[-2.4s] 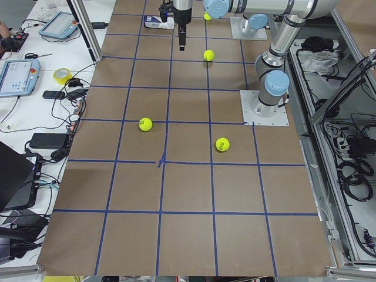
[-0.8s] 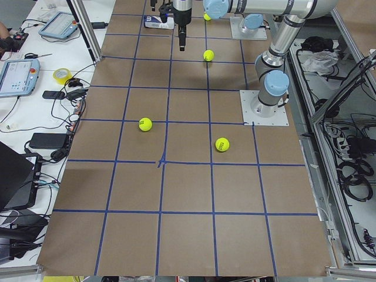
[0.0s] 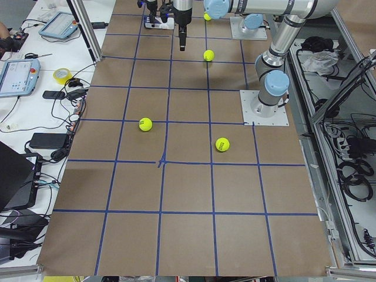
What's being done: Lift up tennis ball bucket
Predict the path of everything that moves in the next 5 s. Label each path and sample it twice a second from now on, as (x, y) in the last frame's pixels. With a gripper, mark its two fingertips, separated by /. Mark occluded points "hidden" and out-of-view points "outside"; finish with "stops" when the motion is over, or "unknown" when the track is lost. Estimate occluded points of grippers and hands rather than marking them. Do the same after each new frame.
white and blue tennis ball can: (159, 22) (159, 22) (159, 22) (158, 20) (157, 20) (155, 25) (154, 31) (154, 37) (154, 45) (152, 53) (150, 56)
robot's right gripper: (154, 28)/(156, 20) (156, 30)/(157, 22) (155, 28)/(157, 21) (155, 27)/(156, 21) (152, 25)/(153, 19) (148, 30)/(148, 24) (149, 36)/(149, 30) (150, 43)/(151, 36) (149, 50)/(151, 44) (147, 57)/(150, 50) (145, 60)/(148, 53)

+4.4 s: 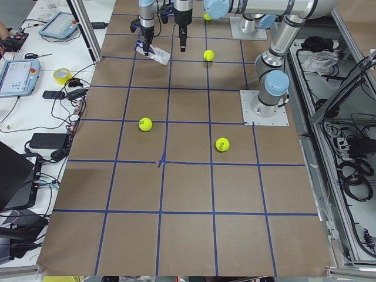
white and blue tennis ball can: (153, 52) (151, 56) (152, 57) (155, 58) (158, 59) (158, 63) (157, 66) (158, 69) (160, 72) (161, 70) (163, 70)
robot's left gripper: (183, 52)/(183, 41) (183, 52)/(183, 41) (183, 52)/(183, 41) (183, 52)/(183, 41) (183, 53)/(183, 41) (183, 53)/(182, 41) (183, 53)/(184, 41) (184, 60)/(184, 47) (184, 62)/(185, 49) stops
robot's right gripper: (147, 56)/(151, 50) (145, 60)/(148, 53) (146, 61)/(149, 55) (152, 63)/(152, 57) (156, 64)/(153, 58) (159, 69)/(154, 63) (159, 71)/(152, 66) (161, 74)/(153, 70) (163, 78)/(156, 74) (163, 75)/(157, 72) (167, 77)/(160, 75)

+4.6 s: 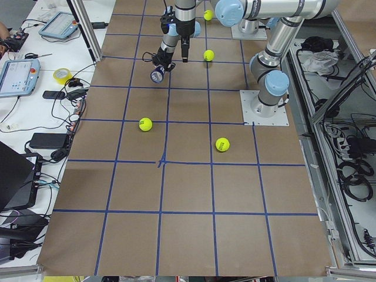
white and blue tennis ball can: (161, 70) (164, 71) (166, 71) (168, 72) stops
robot's left gripper: (185, 63)/(186, 50) (185, 62)/(186, 50) (185, 63)/(186, 50) (185, 62)/(185, 49) (185, 62)/(185, 49) (185, 63)/(186, 50) (180, 65)/(180, 50) (171, 69)/(170, 53) (165, 77)/(165, 61) (163, 83)/(162, 67) (164, 86)/(163, 70)
robot's right gripper: (164, 75)/(157, 72) (168, 77)/(161, 75) (173, 76)/(163, 74) (175, 78)/(162, 75) (174, 76)/(160, 73) (164, 51)/(150, 47) (160, 19)/(148, 13) outside outside outside outside

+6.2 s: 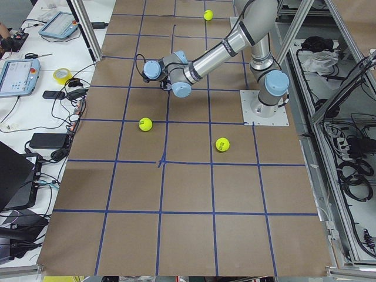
white and blue tennis ball can: (168, 74) (166, 71) (164, 67) (162, 64) (158, 63) (154, 63) (150, 64) (147, 65) stops
robot's left gripper: (167, 84)/(166, 71) (166, 80)/(166, 75) (163, 75)/(163, 75) (159, 62)/(159, 62) (157, 56)/(157, 56) (152, 53)/(152, 53) (149, 54)/(149, 54) (146, 55)/(146, 55) (147, 59)/(147, 50) (148, 53)/(148, 42) (155, 45)/(156, 34)

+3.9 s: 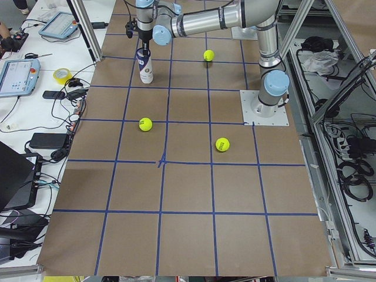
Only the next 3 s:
robot's left gripper: (146, 58)/(147, 52) (147, 55)/(148, 44) (152, 47)/(153, 36) (160, 44)/(161, 33) (166, 52)/(168, 40) (170, 54)/(171, 42) (170, 54)/(171, 42)

